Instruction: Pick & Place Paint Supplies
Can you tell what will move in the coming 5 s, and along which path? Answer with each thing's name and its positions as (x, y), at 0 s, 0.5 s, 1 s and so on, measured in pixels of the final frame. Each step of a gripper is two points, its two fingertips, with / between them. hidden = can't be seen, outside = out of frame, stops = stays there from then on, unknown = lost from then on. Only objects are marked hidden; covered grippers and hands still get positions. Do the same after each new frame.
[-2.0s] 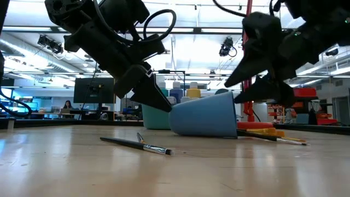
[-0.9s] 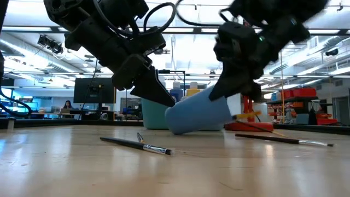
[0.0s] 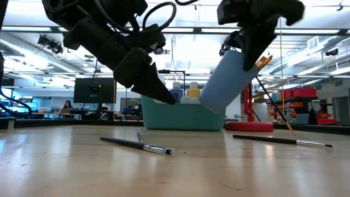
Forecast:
light blue cup: (227, 81) (224, 80) (222, 100) (211, 101) (204, 102) stops
thin dark brush with yellow bristles: (275, 105) (261, 132) stops
bunch of orange-tipped paintbrushes: (240, 81) hidden hidden (212, 95) (209, 95) (207, 94) stops
robot's left gripper: (173, 101)/(174, 103) (174, 101)/(175, 102) (175, 98)/(178, 99) (177, 97)/(179, 97) (174, 96)/(173, 94) (160, 91)/(150, 85) (149, 129)/(135, 129) (168, 130)/(150, 128) (170, 147)/(154, 147) (164, 152)/(150, 156) (170, 133)/(169, 133)
robot's right gripper: (246, 70)/(246, 70) (247, 72)/(247, 72) (243, 89)/(243, 89) (232, 87)/(228, 86) (221, 84)/(214, 81) (226, 84)/(215, 79) (228, 78)/(216, 71) (230, 73)/(218, 65) (230, 68)/(220, 60) (245, 66)/(233, 60) (260, 64)/(246, 58)

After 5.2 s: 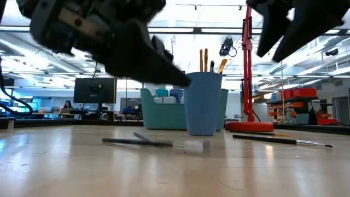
thick black paintbrush: (147, 143) (162, 145) (171, 144) (176, 142) (177, 140) (176, 140) (173, 139) (167, 138) (164, 140) stops
thin blue brush with orange bristles: (147, 139) (167, 139) (175, 138) (176, 137) (174, 136) (170, 135) (171, 135) (178, 137) stops
robot's left gripper: (186, 82)/(186, 82) (161, 111)/(156, 109) (169, 151)/(161, 158) (195, 117)/(196, 113) (198, 95)/(201, 80) (197, 84)/(202, 66) (204, 64)/(208, 44) stops
robot's right gripper: (273, 62)/(258, 57) (245, 36)/(244, 40) (231, 31)/(223, 45) (220, 119)/(217, 116) (195, 144)/(198, 141) (192, 122)/(196, 119) (189, 149)/(195, 147) (188, 148)/(189, 148) (190, 131)/(190, 131) (180, 144)/(183, 141) (173, 130)/(177, 123)

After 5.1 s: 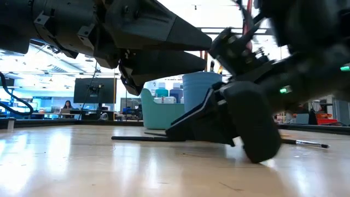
thick black paintbrush: (161, 139) (165, 139) (161, 139) (168, 129) (188, 103) (209, 77) (212, 79) (209, 91) stops
robot's left gripper: (204, 64)/(208, 44) (204, 64)/(209, 44) (204, 64)/(209, 44) (206, 65)/(212, 46) (206, 65)/(212, 46) (206, 65)/(211, 46) (206, 65)/(212, 46) (213, 36)/(219, 11) stops
robot's right gripper: (170, 133)/(174, 125) (163, 150)/(166, 145) (172, 152)/(172, 151) (189, 132)/(189, 132) (241, 49)/(241, 49) (231, 21)/(231, 21) (226, 60)/(224, 57) (220, 56)/(214, 49) (228, 40)/(224, 33) (270, 45)/(265, 42) (291, 36)/(286, 37)

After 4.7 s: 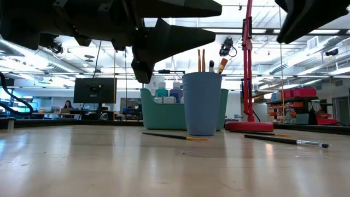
black paintbrush with silver ferrule: (286, 141) (286, 141) (286, 141) (286, 141) (286, 141) (284, 141) (281, 140) (284, 129) (290, 57) (237, 26) (215, 67)
robot's left gripper: (214, 35)/(220, 9) (214, 36)/(220, 10) (214, 35)/(220, 10) (214, 35)/(220, 10) (213, 41)/(220, 21) (213, 42)/(220, 23) (213, 42)/(220, 23) (214, 41)/(221, 21) (216, 38)/(222, 16) stops
robot's right gripper: (283, 43)/(277, 42) (300, 49)/(295, 50) (307, 78)/(299, 81) (306, 97)/(296, 103) (294, 133)/(287, 131) (284, 144)/(284, 141) (284, 146)/(284, 145) (289, 127)/(289, 127) (286, 64)/(285, 64) (237, 26)/(237, 26) (220, 47)/(220, 47)

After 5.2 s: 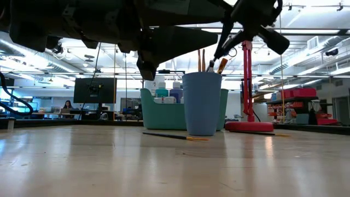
black paintbrush with silver ferrule: (206, 83) (205, 95) (205, 95) (205, 95) hidden hidden hidden hidden hidden hidden hidden
thin dark brush with yellow bristles: (260, 134) (260, 134) (260, 134) (260, 134) (260, 134) (260, 134) (260, 134) (260, 134) (260, 134) (260, 132) (259, 120)
robot's left gripper: (216, 38)/(222, 15) (216, 38)/(222, 15) (217, 37)/(222, 15) (217, 57)/(222, 43) (219, 72)/(225, 64) stops
robot's right gripper: (218, 56)/(217, 56) (212, 61)/(206, 57) (211, 58)/(203, 50) (227, 34)/(222, 26) (286, 46)/(281, 46) (273, 104)/(278, 105) (264, 113)/(269, 114) (265, 129)/(270, 129) (265, 136)/(270, 135) (268, 135)/(268, 135) (268, 126)/(268, 126)

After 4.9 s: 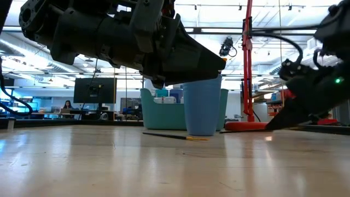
thin dark brush with yellow bristles: (259, 130) (258, 77) (256, 24) (244, 19) (221, 54) hidden hidden hidden hidden (202, 95) (202, 95)
robot's left gripper: (217, 74)/(224, 65) (217, 74)/(224, 65) (217, 74)/(224, 65) (217, 74)/(224, 65) (217, 74)/(224, 65) (217, 75)/(224, 65) (217, 75)/(224, 65) (217, 74)/(224, 64) (217, 73)/(225, 62) (219, 66)/(227, 53) (220, 62)/(228, 49)
robot's right gripper: (268, 129)/(268, 129) (282, 114)/(282, 114) (287, 22)/(287, 22) (246, 12)/(246, 12) (224, 49)/(223, 49) (211, 56)/(208, 54) (211, 56)/(204, 51) (227, 42)/(221, 38) outside outside outside

